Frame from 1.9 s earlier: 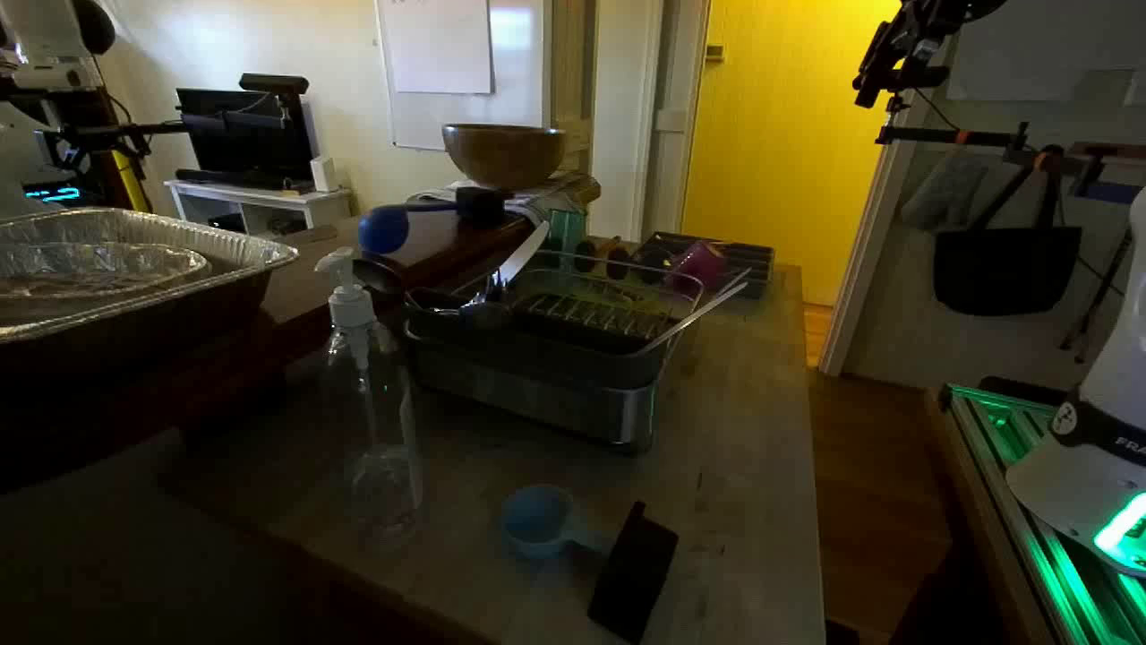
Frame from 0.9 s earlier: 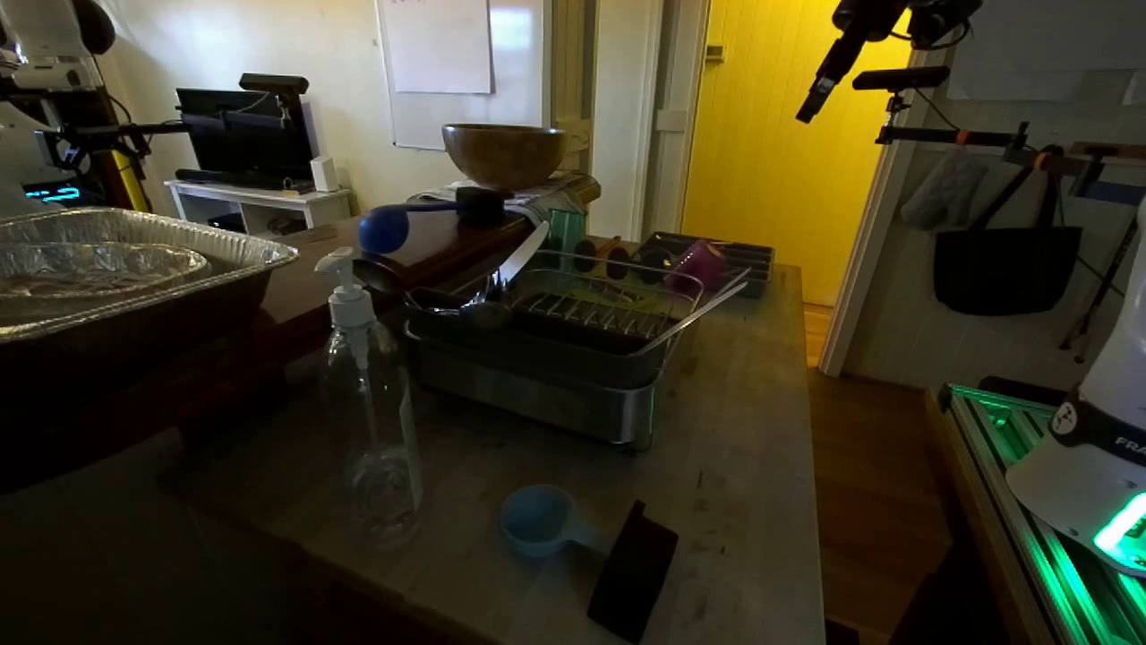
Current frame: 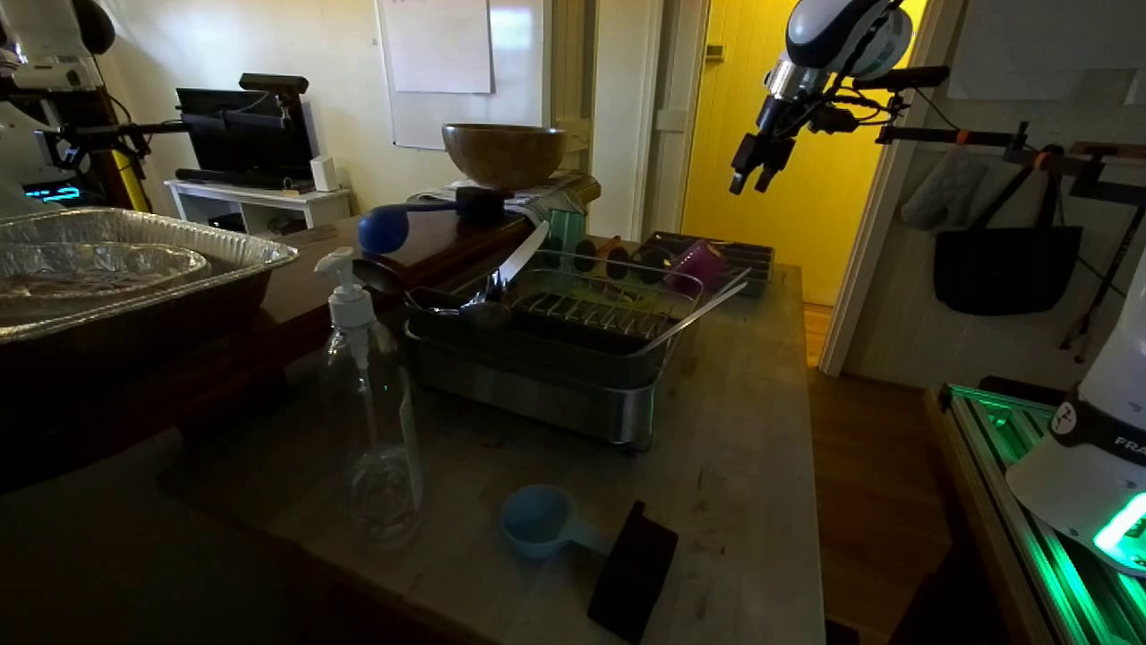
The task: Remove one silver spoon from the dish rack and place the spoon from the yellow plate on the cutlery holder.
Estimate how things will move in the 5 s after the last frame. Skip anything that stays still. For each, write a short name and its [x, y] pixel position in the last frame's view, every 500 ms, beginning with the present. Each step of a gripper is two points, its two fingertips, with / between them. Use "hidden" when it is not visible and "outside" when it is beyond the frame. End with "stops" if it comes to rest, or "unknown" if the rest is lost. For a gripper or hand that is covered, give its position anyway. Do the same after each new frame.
gripper: [759, 191]/[736, 194] [749, 213]/[718, 214] [736, 227]/[701, 225] [720, 239]/[685, 237] [717, 252]/[681, 249] [712, 259]/[685, 257] [713, 258]/[678, 255] [708, 261]/[675, 258] [692, 266]/[680, 265] [685, 257]/[680, 257] [683, 245]/[679, 245]

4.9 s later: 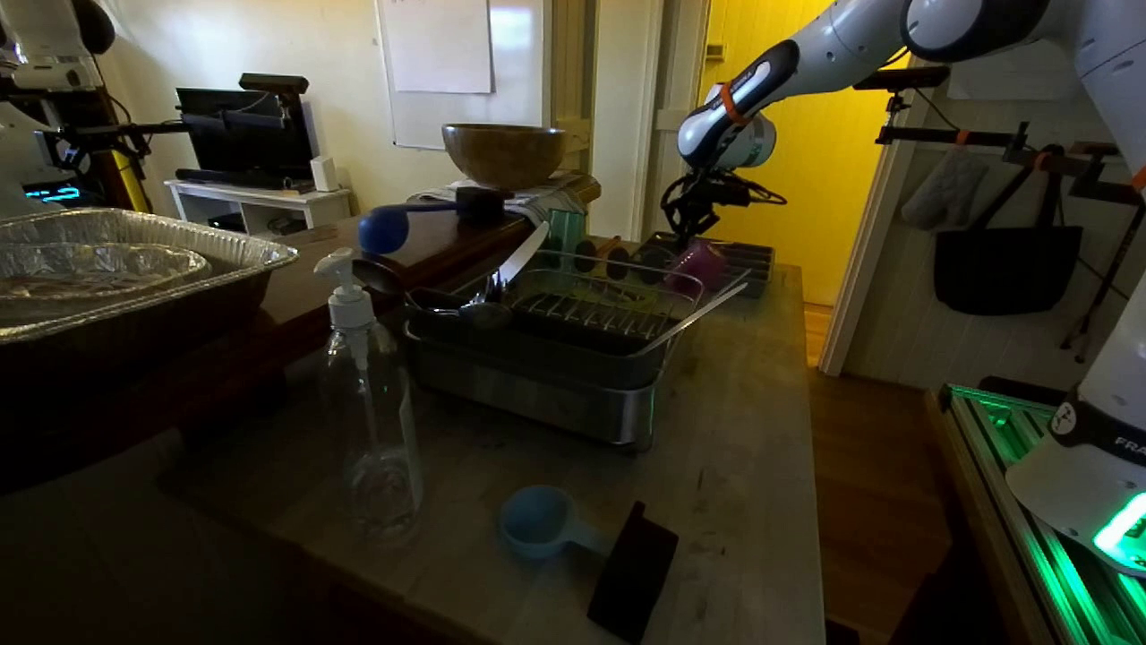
silver spoon: [713, 258] [708, 239] [705, 223] [703, 220] [725, 239] [752, 266] [766, 290] [761, 307] [755, 310] stops
gripper: [683, 247]/[679, 247] [676, 222]/[674, 222] [670, 202]/[668, 201] [660, 200]/[658, 200] [673, 221]/[672, 221] [710, 253]/[708, 253] [716, 271]/[714, 271] [711, 286]/[710, 286] [706, 295]/[704, 295] [708, 297]/[694, 297] [703, 279]/[671, 276]

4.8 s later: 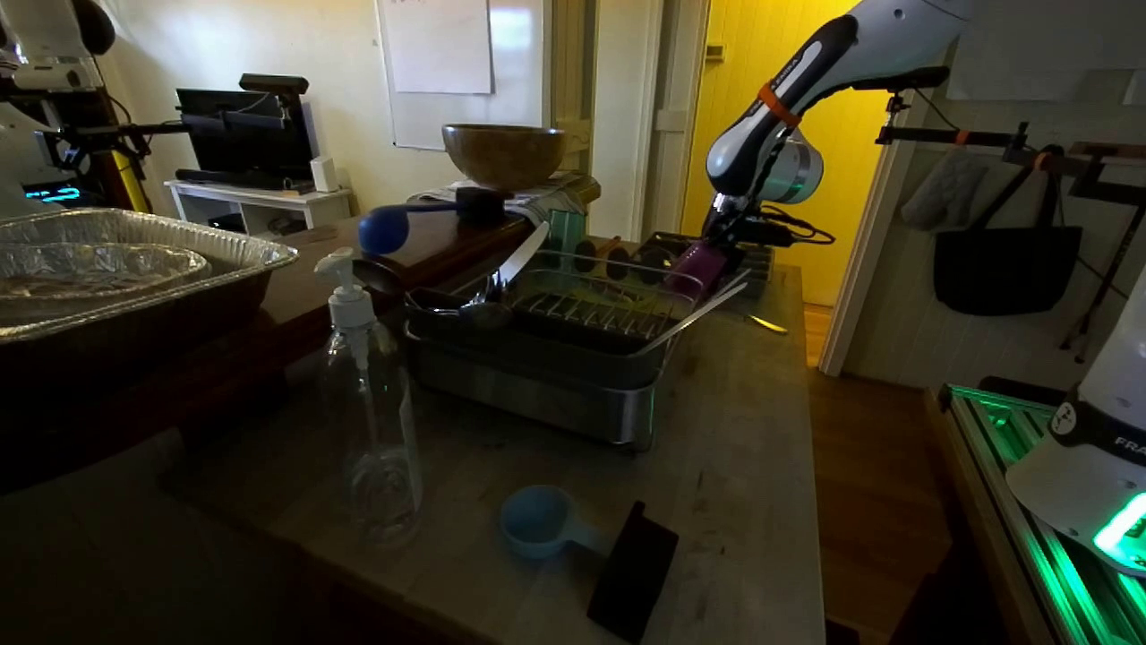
gripper: [708, 291]/[683, 290] [690, 262]/[656, 255] [677, 249]/[643, 240] [672, 252]/[639, 244] [651, 265]/[618, 260] [636, 271]/[605, 269] [628, 277]/[598, 277] [633, 276]/[604, 279] [636, 282]/[607, 286] [631, 284]/[609, 288] [627, 284]/[612, 287]

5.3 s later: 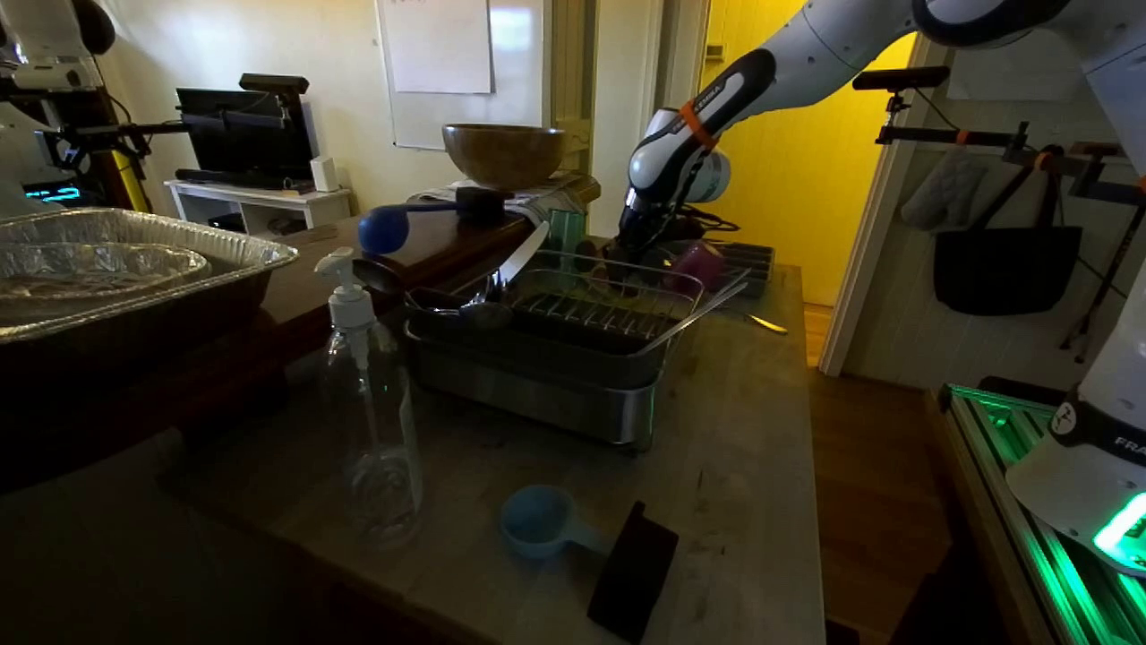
gripper: [621, 286]/[614, 287] [617, 286]/[614, 286] [617, 270]/[614, 270] [618, 263]/[615, 263] [616, 278]/[613, 279] [617, 285]/[614, 285] [627, 282]/[617, 284] [629, 270]/[604, 274] [617, 263]/[587, 266] stops

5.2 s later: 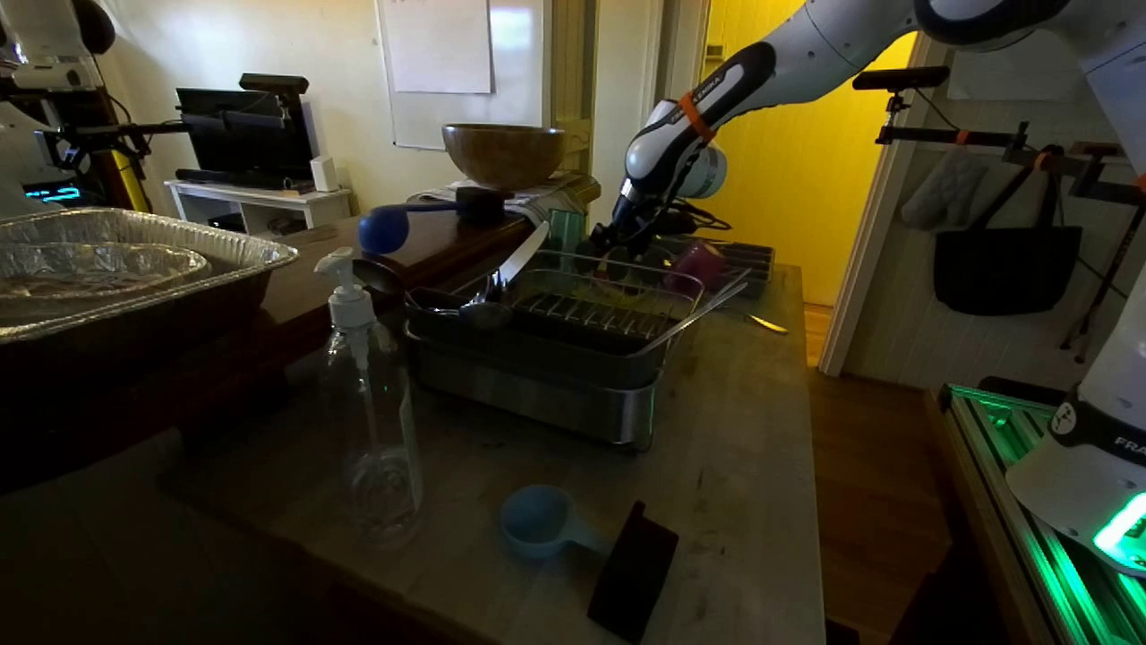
red-handled spoon: [621, 283] [621, 283] [621, 283] [621, 283] [622, 283] [624, 277] [627, 265] [638, 254] [650, 243] [673, 237] [698, 231]
gripper: [622, 269]/[593, 271] [626, 271]/[599, 274] [628, 277]/[602, 280] [630, 282]/[609, 284] [618, 283]/[614, 283] [617, 279]/[614, 279] [619, 266]/[616, 266] [626, 250]/[623, 250] [648, 237]/[645, 237] [680, 231]/[677, 232] [702, 228]/[700, 230]

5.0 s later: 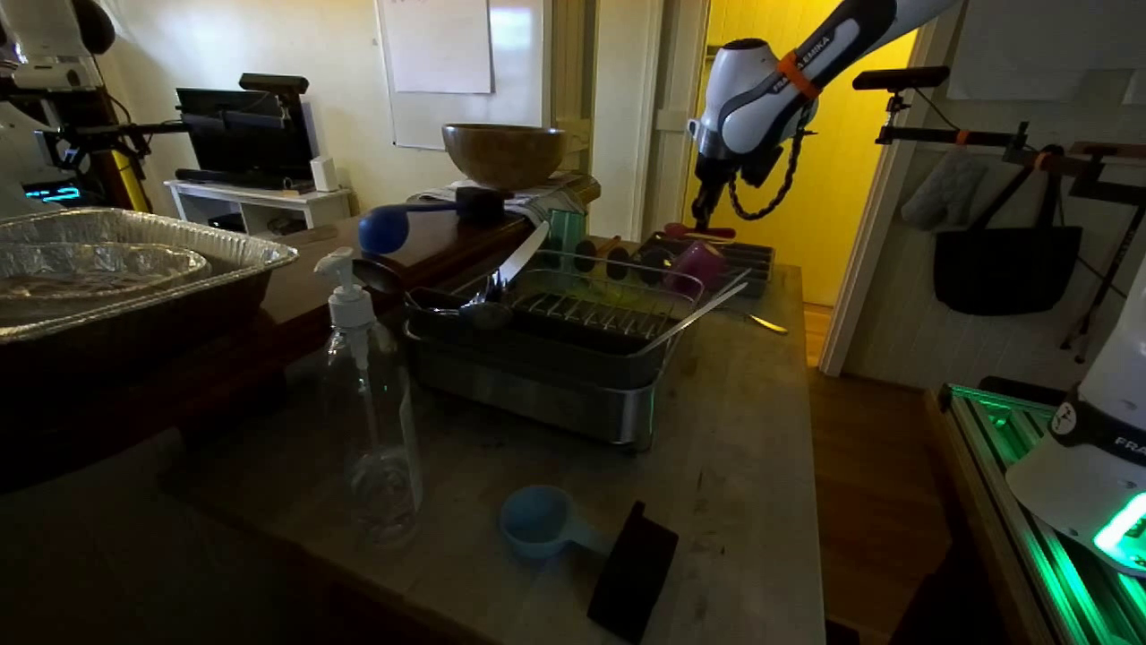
red-handled spoon: [698, 231] [708, 231] [707, 245] [704, 259] [704, 264] [704, 269] stops
gripper: [702, 228]/[700, 230] [711, 228]/[711, 230] [701, 235]/[701, 238] [701, 246]/[700, 248] [699, 253]/[699, 256] [699, 257]/[699, 259] [701, 257]/[700, 260] [698, 247]/[693, 262] [695, 227]/[685, 254] [694, 218]/[679, 243] [694, 211]/[674, 233]

